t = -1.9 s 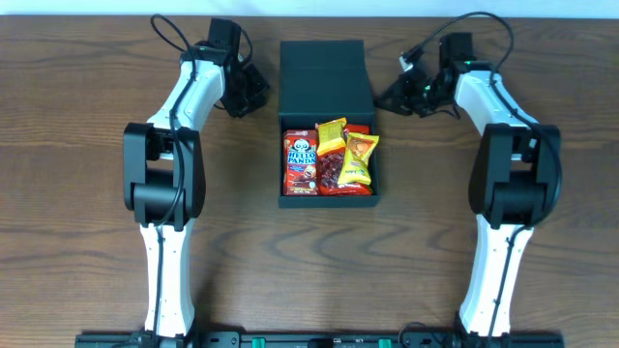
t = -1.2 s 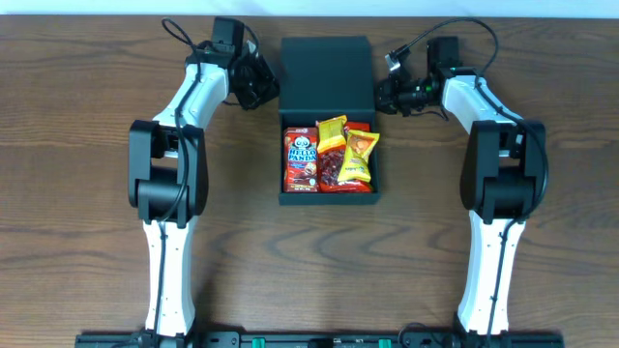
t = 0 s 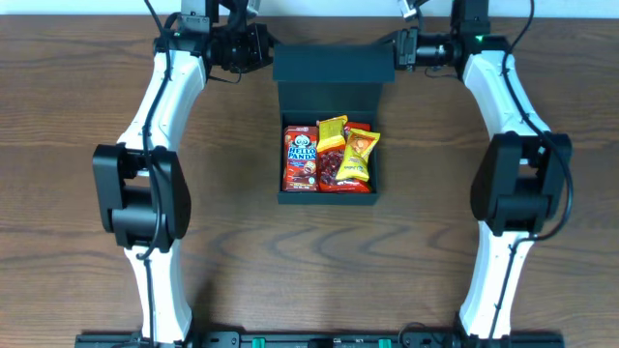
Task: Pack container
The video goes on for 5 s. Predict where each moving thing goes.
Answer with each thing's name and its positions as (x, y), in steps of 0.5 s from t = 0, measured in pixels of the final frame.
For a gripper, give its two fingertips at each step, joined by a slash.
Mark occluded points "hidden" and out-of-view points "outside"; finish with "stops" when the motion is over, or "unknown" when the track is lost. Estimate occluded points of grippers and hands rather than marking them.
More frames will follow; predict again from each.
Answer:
dark green hinged box lid: (332, 75) (332, 120) (329, 159) stops
robot's left gripper: (286, 49)/(287, 49) (293, 63)/(294, 64) (298, 81)/(299, 81) (329, 110)/(330, 110) (334, 152)/(335, 152) (339, 176)/(340, 176) (338, 178)/(338, 178) (337, 180)/(338, 180) (315, 109)/(315, 109) (205, 87)/(243, 84) (204, 88)/(243, 84)
robot's right gripper: (363, 49)/(363, 49) (351, 69)/(351, 69) (417, 86)/(417, 86) (426, 122)/(426, 122) (402, 176)/(402, 176) (377, 213)/(377, 213) (352, 212)/(352, 212) (367, 217)/(367, 217) (438, 146)/(438, 146) (433, 145)/(478, 152) (431, 147)/(475, 154)

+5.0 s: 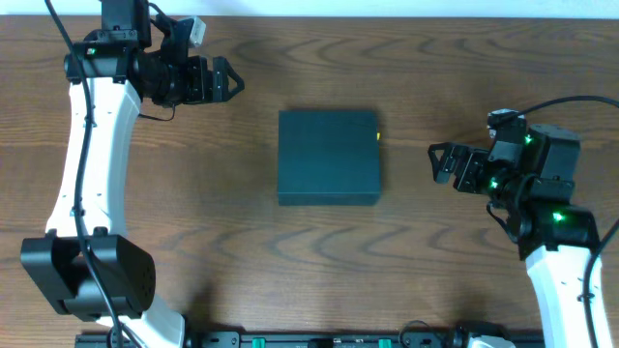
robot's left gripper: (204, 88)/(243, 84) (196, 91)/(236, 87) (133, 70)/(193, 73) (129, 182)/(187, 183) (149, 225)/(200, 224) (149, 231)/(197, 224) (138, 235)/(186, 224) stops
robot's right gripper: (431, 147)/(475, 154) (431, 147)/(475, 154) (431, 148)/(474, 154) (430, 148)/(473, 155) (430, 149)/(473, 155) (430, 149)/(473, 155) (430, 149)/(473, 155) (430, 149)/(473, 155) (430, 149)/(473, 156) (434, 172)/(488, 167) (422, 217)/(473, 207)

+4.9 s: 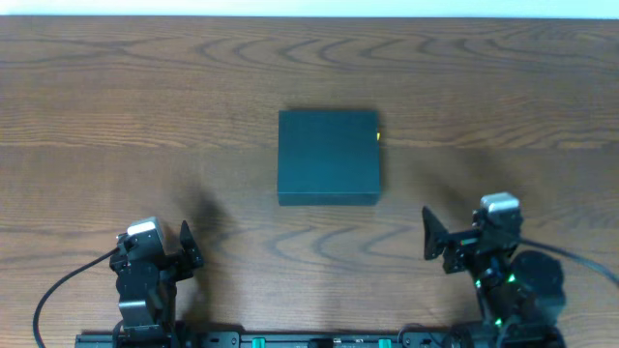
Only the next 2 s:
robot's right gripper: (424, 209)/(477, 200) (415, 225)/(464, 216) stops

